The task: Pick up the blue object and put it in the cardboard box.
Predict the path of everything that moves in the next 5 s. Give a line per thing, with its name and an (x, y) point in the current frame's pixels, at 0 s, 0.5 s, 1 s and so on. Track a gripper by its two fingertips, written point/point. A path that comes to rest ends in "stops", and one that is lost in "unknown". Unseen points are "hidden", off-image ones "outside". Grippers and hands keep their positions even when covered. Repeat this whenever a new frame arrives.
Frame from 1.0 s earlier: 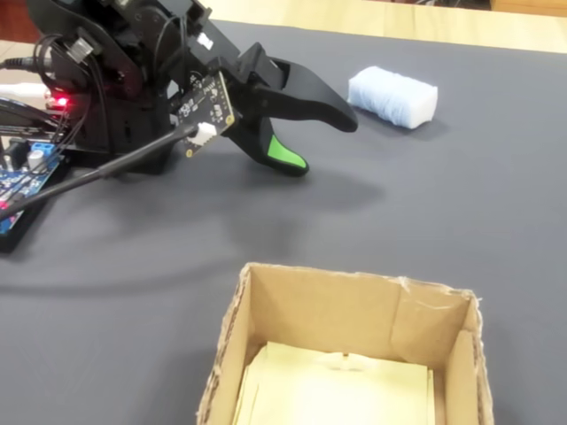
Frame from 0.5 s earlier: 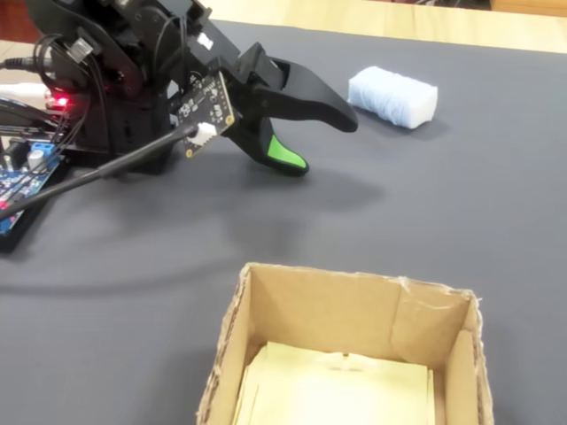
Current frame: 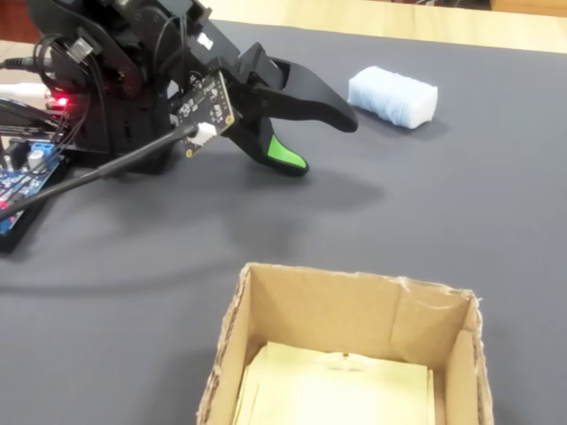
light blue yarn-wrapped block: (392, 97) (392, 97) (392, 97) (392, 97) (392, 97) (392, 97) (392, 97) (392, 97) (396, 97) (402, 98) (390, 109)
black robot gripper: (305, 169)/(353, 126) (305, 169)/(353, 126) (305, 169)/(353, 126) (306, 167)/(354, 120) (309, 155)/(349, 96) (307, 144)/(347, 84) (305, 132)/(345, 74) (334, 110)/(380, 60) (359, 114)/(409, 74) (377, 116)/(414, 83) (373, 123)/(407, 91)

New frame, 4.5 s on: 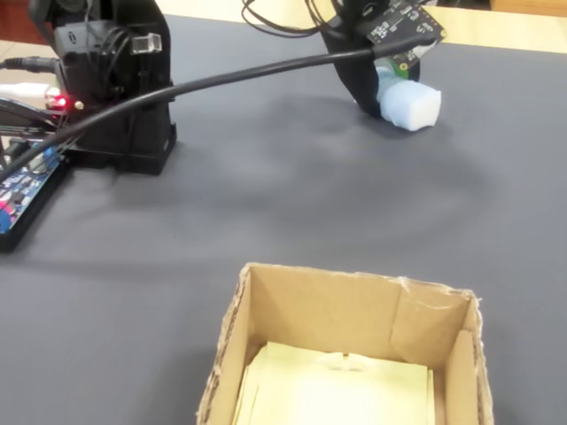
light blue yarn-wrapped block: (402, 98) (389, 110) (375, 121) (359, 143) (398, 166) (368, 290) (336, 390) (330, 410) stops
black robot gripper: (378, 116)/(414, 83) (373, 123)/(406, 92) (367, 130)/(399, 100) (351, 150)/(385, 127) (392, 170)/(423, 155) (369, 292)/(386, 299) (386, 247)/(408, 235) (403, 151)/(445, 98) (357, 135)/(404, 83) (310, 171)/(361, 130) (308, 172)/(358, 129)

